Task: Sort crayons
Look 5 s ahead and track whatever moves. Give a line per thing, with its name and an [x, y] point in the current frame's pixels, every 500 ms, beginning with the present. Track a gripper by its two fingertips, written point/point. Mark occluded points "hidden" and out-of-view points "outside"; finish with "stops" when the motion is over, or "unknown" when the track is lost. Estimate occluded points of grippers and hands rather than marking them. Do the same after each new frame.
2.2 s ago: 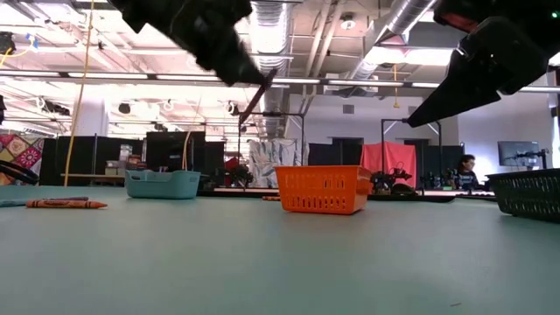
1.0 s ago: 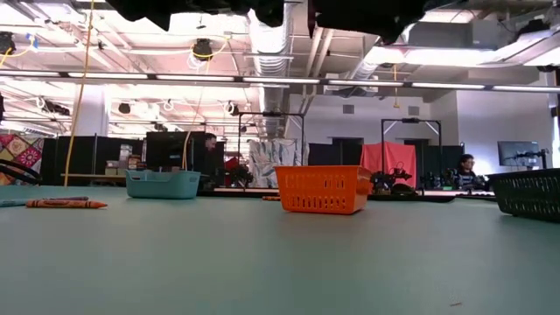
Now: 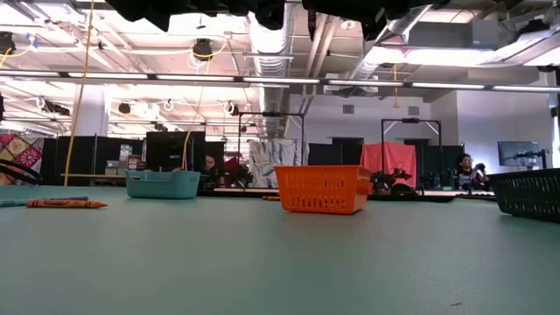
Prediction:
purple crayon: [312, 5] [365, 89] [534, 125] [555, 146] hidden hidden hidden hidden hidden hidden hidden
robot's left gripper: outside [307, 49]/[302, 42] [279, 88]/[269, 85] [264, 69]/[249, 64] [257, 67]/[239, 58] [244, 112]/[231, 112] [143, 135]/[142, 139] [99, 173]/[102, 178] [85, 182]/[88, 188] [82, 192]/[87, 197] [84, 188]/[88, 193]
robot's right gripper: outside [358, 92]/[358, 92] [534, 136]/[534, 136] outside outside outside [536, 125]/[538, 128] [477, 95]/[474, 100] [468, 104]/[466, 107] stops

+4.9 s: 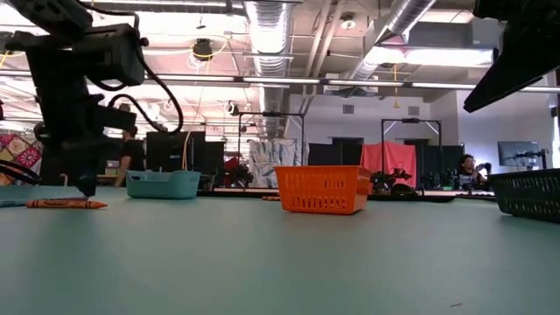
purple crayon: [61, 199] [63, 199] [71, 200] [90, 197] [178, 146] [247, 89] [307, 33] [311, 19] [314, 5] [318, 3] [322, 3]
blue crayon: [9, 203] [9, 203] [7, 202] [18, 204] [24, 204] stops
robot's left gripper: [87, 189]/[91, 194] [63, 198]/[68, 203] [69, 207]/[70, 209] [80, 204]/[80, 204] [179, 153]/[179, 153] [255, 63]/[255, 63] [310, 31]/[310, 31] outside outside outside outside
robot's right gripper: [467, 104]/[465, 107] [467, 104]/[465, 107] [468, 104]/[465, 107] [467, 103]/[465, 106] [460, 92]/[457, 97] [407, 8]/[403, 20] outside/[340, 0] outside outside outside outside

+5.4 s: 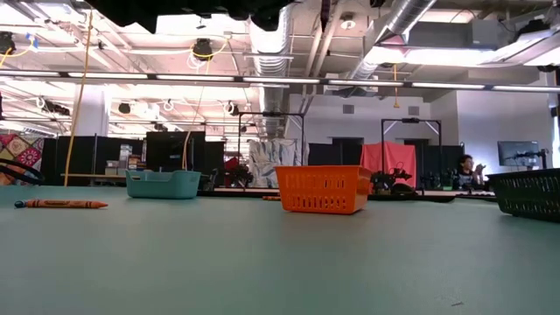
purple crayon: [326, 3] [444, 101] hidden hidden hidden hidden hidden hidden hidden hidden hidden
robot's left gripper: outside [301, 73]/[297, 71] [313, 158]/[307, 160] [304, 161]/[296, 164] [296, 157]/[290, 160] [171, 159]/[165, 162] [72, 153]/[67, 155] [93, 155]/[87, 155] [66, 192]/[59, 193] [63, 206]/[55, 209] [76, 193]/[69, 195]
robot's right gripper: outside [412, 90]/[412, 90] [549, 129]/[549, 129] [556, 156]/outside [535, 151]/[547, 151] [488, 114]/[493, 117] [461, 98]/[463, 102] [461, 121]/[461, 121] [458, 122]/[458, 123] stops

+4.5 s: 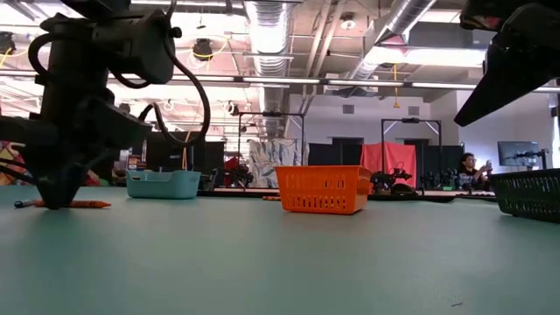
red-orange crayon: [72, 204] [72, 204] [72, 204] [74, 204] [74, 204] [83, 197] [133, 164] [207, 117] [280, 69] hidden hidden
orange crayon: [68, 204] [68, 204] [68, 204] [68, 204] [68, 204] [64, 204] [60, 205] [57, 205] stops
robot's left gripper: [63, 206]/[55, 209] [76, 193]/[69, 195] [76, 203]/[70, 205] [77, 207]/[71, 209] [75, 208]/[68, 210] [86, 199]/[85, 199] [94, 195]/[93, 196] [182, 174]/[181, 174] [285, 72]/[285, 71] [315, 95]/[316, 94] [322, 147]/[324, 145]

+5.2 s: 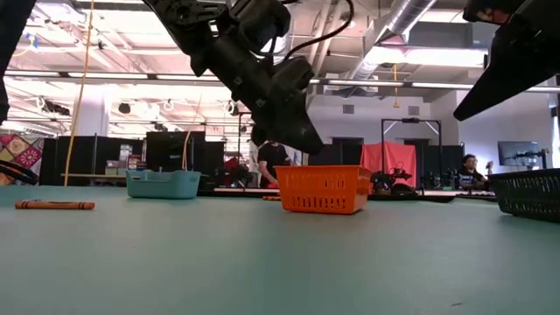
orange crayon: [55, 206] [55, 206] [55, 206] [55, 206] [54, 206] [75, 202] [204, 148] [297, 88] hidden hidden hidden
robot's left gripper: [318, 151]/[321, 148] [259, 130]/[253, 126] [118, 162]/[102, 164] [70, 203]/[54, 208] [59, 217]/[55, 218] [95, 208]/[95, 208] [228, 136]/[228, 136] [313, 79]/[313, 79] [325, 104]/[325, 103] [325, 120]/[328, 113] [187, 139]/[168, 129]
robot's right gripper: [457, 116]/[456, 117] [459, 114]/[457, 115] [444, 108]/[443, 107] [445, 107]/[444, 106] [445, 106]/[444, 106] [444, 106]/[443, 106] [442, 102]/[441, 103] [440, 100]/[438, 101] stops

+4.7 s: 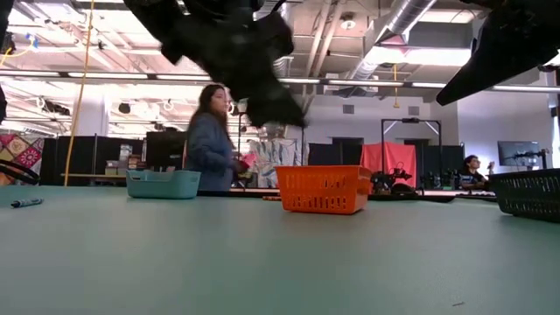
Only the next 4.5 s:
blue crayon: [27, 203] [27, 203] [27, 203] [27, 203] [27, 203] [26, 203] [18, 203] [26, 203] [81, 198] [174, 148]
robot's left gripper: [311, 121]/[310, 111] [125, 142]/[95, 134] [55, 157]/[34, 164] [20, 184]/outside [15, 183]/outside [16, 187]/outside [9, 194]/outside [18, 212]/[16, 212] [86, 206]/[85, 206] [180, 143]/[180, 143]
robot's right gripper: [439, 99]/[438, 100] [430, 91]/[427, 92] [408, 72]/[406, 75] [409, 72]/[407, 75] [411, 78]/[408, 81] [419, 106]/[416, 107] [421, 105]/[417, 107] [420, 103]/[416, 105] [417, 104]/[415, 106] [418, 99]/[414, 102]

